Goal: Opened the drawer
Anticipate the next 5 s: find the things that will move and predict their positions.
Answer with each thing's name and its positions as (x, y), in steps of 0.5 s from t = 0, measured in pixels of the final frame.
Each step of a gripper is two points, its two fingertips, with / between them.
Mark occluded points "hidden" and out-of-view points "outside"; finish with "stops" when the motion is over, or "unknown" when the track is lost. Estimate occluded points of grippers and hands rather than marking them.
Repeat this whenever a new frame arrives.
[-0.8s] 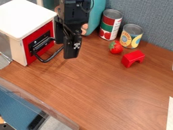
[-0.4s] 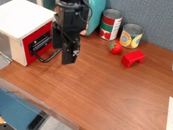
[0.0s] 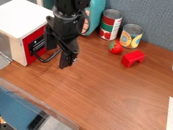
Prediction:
wooden drawer with red front and black handle: (23, 36) (23, 36) (23, 36) (23, 36) (23, 36) (23, 36) (30, 39) (40, 44) (50, 48) (53, 49) (55, 50)
yellow toy fruit: hidden hidden hidden hidden hidden hidden hidden (41, 41) (50, 45) (53, 46) (55, 47)
blue cloth: hidden hidden hidden hidden hidden hidden hidden (39, 34) (48, 37) (50, 38) (52, 39)
black robot gripper: (50, 49)/(63, 68) (43, 52)/(57, 69) (37, 53)/(51, 66) (42, 51)/(57, 63) (45, 56)/(58, 68) (47, 60)/(56, 66) (57, 64)/(63, 68) (68, 69)/(73, 72) (78, 74)/(82, 77) (81, 73)/(89, 78) (82, 72)/(93, 78)

